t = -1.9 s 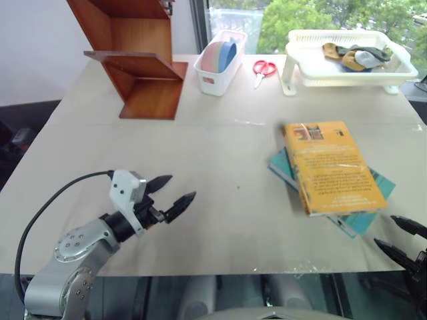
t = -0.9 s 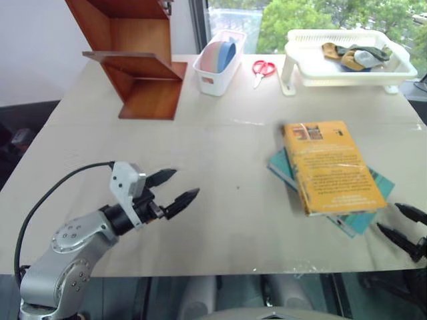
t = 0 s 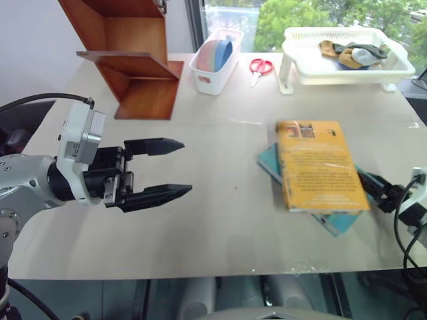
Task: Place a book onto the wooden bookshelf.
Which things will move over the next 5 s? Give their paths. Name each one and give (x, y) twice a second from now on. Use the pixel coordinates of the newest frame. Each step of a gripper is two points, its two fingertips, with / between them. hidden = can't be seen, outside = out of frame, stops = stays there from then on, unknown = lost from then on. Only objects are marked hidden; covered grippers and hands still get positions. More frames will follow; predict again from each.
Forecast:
yellow book: (318, 165) (301, 158) (284, 150) (273, 146) (257, 151) (238, 158) (226, 161) stops
teal book: (318, 173) (303, 165) (289, 157) (280, 153) (270, 157) (257, 165) (250, 168) stops
left gripper: (185, 145)/(192, 187) (179, 147)/(188, 187) (174, 149)/(184, 187) (170, 150)/(182, 187) (169, 152)/(182, 188) (167, 153)/(180, 188) (163, 152)/(176, 185) (148, 153)/(163, 172) (166, 152)/(172, 162) (194, 151)/(194, 165) (205, 157)/(201, 167)
right gripper: (350, 169)/(366, 172) (332, 157)/(351, 154) (315, 144)/(336, 137) (301, 130)/(322, 122) (283, 130)/(300, 125) (266, 142)/(281, 133) (262, 153)/(273, 137) (278, 153)/(290, 133) (327, 179)/(324, 147) (354, 193)/(340, 153) (363, 191)/(345, 150)

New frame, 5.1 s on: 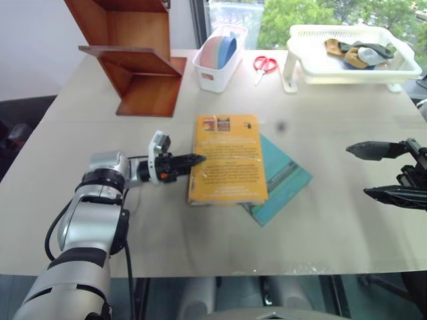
yellow book: (227, 160) (216, 137) (181, 54) (139, 5) (123, 22) (121, 33) (125, 37) (128, 37) (131, 39) (130, 37) (129, 36)
left gripper: (206, 158)/(202, 167) (192, 140)/(189, 148) outside outside (122, 10)/(119, 33) (115, 19)/(111, 46) (92, 12)/(91, 47) (109, 21)/(121, 51) (207, 59)/(232, 83) (191, 44)/(220, 55) (167, 73)/(197, 83)
right gripper: (364, 191)/(346, 149) (372, 177)/(356, 137) (405, 140)/(385, 94) (425, 111)/(405, 61) (422, 105)/(402, 53) (417, 104)/(397, 52) (412, 105)/(391, 55) (413, 106)/(392, 56) (417, 107)/(395, 58) (420, 110)/(398, 60) (396, 127)/(380, 89)

